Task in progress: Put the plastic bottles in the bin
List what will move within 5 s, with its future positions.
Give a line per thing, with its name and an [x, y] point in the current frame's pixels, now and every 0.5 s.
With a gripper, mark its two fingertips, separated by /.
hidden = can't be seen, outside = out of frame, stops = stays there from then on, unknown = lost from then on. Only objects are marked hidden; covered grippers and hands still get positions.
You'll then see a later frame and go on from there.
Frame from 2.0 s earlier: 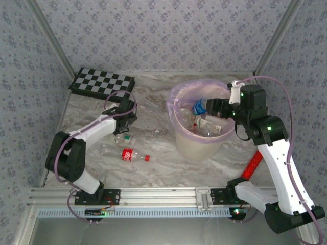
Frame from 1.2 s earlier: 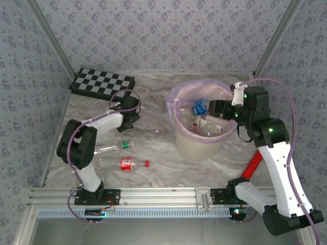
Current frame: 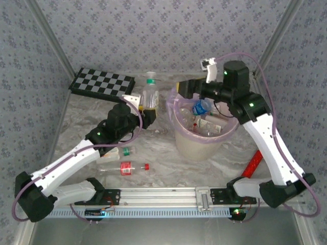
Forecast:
clear bottle with green neck band: [150, 95] [161, 100] [165, 97] [197, 90] [209, 91] [203, 98] [199, 103] [198, 105] [195, 107] stops
robot's left gripper: [145, 108]/[154, 110] [156, 112]/[164, 117] [154, 109]/[165, 116] [142, 105]/[159, 111] [121, 115]/[138, 110] [112, 123]/[128, 115] [115, 124]/[131, 116] [118, 124]/[134, 116] [114, 126]/[129, 118] [108, 132]/[125, 123] [98, 154]/[114, 141]
robot's right gripper: [178, 84]/[192, 82] [161, 81]/[173, 79] [163, 79]/[168, 78] [208, 60]/[215, 57] [205, 83]/[212, 82] [204, 84]/[210, 84] [204, 89]/[219, 91] [213, 84]/[219, 84] [209, 87]/[212, 88] [209, 86]/[222, 88] [211, 86]/[225, 88]

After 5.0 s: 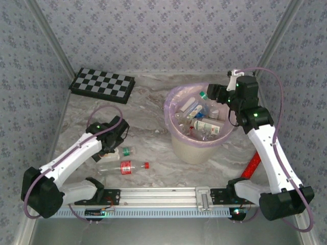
bottle with white and orange label: [114, 154] [116, 150] [118, 147] [123, 142] [125, 139] [125, 137] [127, 110] [136, 100] [145, 96] [152, 89] [183, 77]
robot's left gripper: [98, 154]/[113, 141] [107, 159]/[119, 144] [112, 152]/[124, 139] [118, 138]/[134, 130] [120, 146]/[137, 140] [121, 153]/[131, 150] [127, 130]/[134, 129] [133, 115]/[139, 116] [143, 116]/[148, 119] [144, 109]/[153, 115] [142, 111]/[158, 117]
robot's right gripper: [211, 86]/[225, 88] [212, 88]/[226, 89] [216, 90]/[231, 92] [220, 95]/[236, 96] [218, 95]/[233, 96] [216, 95]/[230, 96] [211, 91]/[225, 91] [177, 77]/[188, 75] [145, 89]/[157, 84] [150, 83]/[157, 80] [190, 67]/[198, 63]

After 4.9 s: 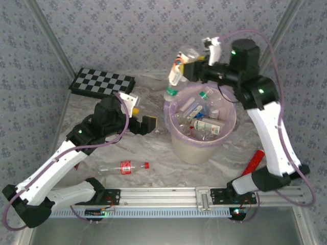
clear bottle with green neck band: [193, 106] [193, 106] [193, 106] [193, 106] [193, 106] [195, 104] [195, 103] [192, 93] [197, 73] stops
bottle with white and orange label: [179, 72] [196, 93] [189, 101] [191, 103] [192, 104] [201, 119] [200, 122] [198, 115] [196, 92] [198, 90] [199, 89]
cream bin with purple liner: [198, 122] [198, 122] [198, 122] [198, 122] [198, 122] [201, 121] [200, 121] [199, 115] [199, 96] stops
robot's left gripper: [140, 111]/[156, 119] [152, 111]/[167, 116] [153, 111]/[168, 115] [153, 112]/[168, 115] [153, 111]/[168, 115] [153, 112]/[168, 116] [138, 113]/[156, 117] [116, 129]/[135, 130] [105, 148]/[124, 142] [112, 164]/[126, 149] [115, 172]/[125, 155]
robot's right gripper: [181, 66]/[188, 62] [197, 87]/[204, 84] [187, 98]/[193, 97] [203, 92]/[221, 89] [197, 86]/[208, 84] [215, 103]/[225, 102] [203, 111]/[209, 110] [200, 100]/[205, 100] [200, 77]/[208, 79] [210, 79]/[224, 81] [217, 82]/[231, 84]

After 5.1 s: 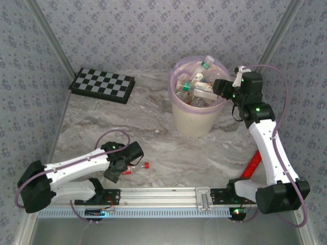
clear bottle with green neck band: [198, 74] [198, 74] [198, 74] hidden hidden hidden [198, 74] [195, 77] [188, 81] [185, 83] [183, 82]
bottle with white and orange label: [199, 89] [199, 89] [199, 89] hidden hidden hidden [200, 90] [194, 90] [183, 94] [180, 97] hidden
cola bottle with red label: [123, 167] [128, 159] [133, 143] [146, 127] [157, 116] [185, 89] [207, 70] [194, 87] [179, 93] [168, 97] [162, 97]
cream bin with purple liner: [199, 96] [199, 96] [199, 96] [199, 96] [199, 96] [199, 96] [199, 96] [191, 98] [179, 101] [175, 103] [170, 102]
robot's left gripper: [115, 175]/[125, 159] [126, 163]/[131, 155] [127, 139]/[133, 134] [146, 114]/[152, 117] [158, 113]/[164, 117] [154, 106]/[168, 114] [146, 102]/[162, 106] [147, 99]/[164, 100] [141, 94]/[157, 91] [142, 96]/[156, 92] [137, 96]/[151, 92]
robot's right gripper: [217, 82]/[231, 85] [218, 84]/[232, 87] [214, 83]/[227, 86] [172, 87]/[184, 84] [158, 95]/[168, 93] [176, 75]/[182, 74] [222, 53]/[230, 53] [202, 77]/[209, 77] [188, 85]/[195, 85] [168, 88]/[177, 85] [157, 93]/[165, 90]

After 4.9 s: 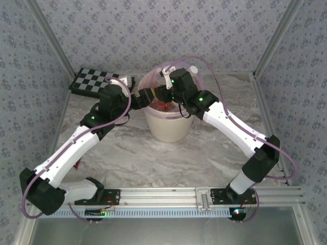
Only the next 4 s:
robot's left gripper: [137, 95]/[151, 91] [128, 95]/[143, 90] [119, 96]/[135, 91] [118, 99]/[134, 94] [97, 101]/[117, 97] [85, 121]/[104, 118] [88, 121]/[106, 118] [89, 119]/[107, 117] [90, 118]/[108, 116]
robot's right gripper: [157, 92]/[166, 89] [155, 98]/[170, 92] [168, 87]/[181, 84] [164, 83]/[173, 81] [203, 74]/[225, 73] [229, 112]/[249, 115] [225, 118]/[244, 122] [222, 118]/[240, 121] [223, 116]/[241, 119]

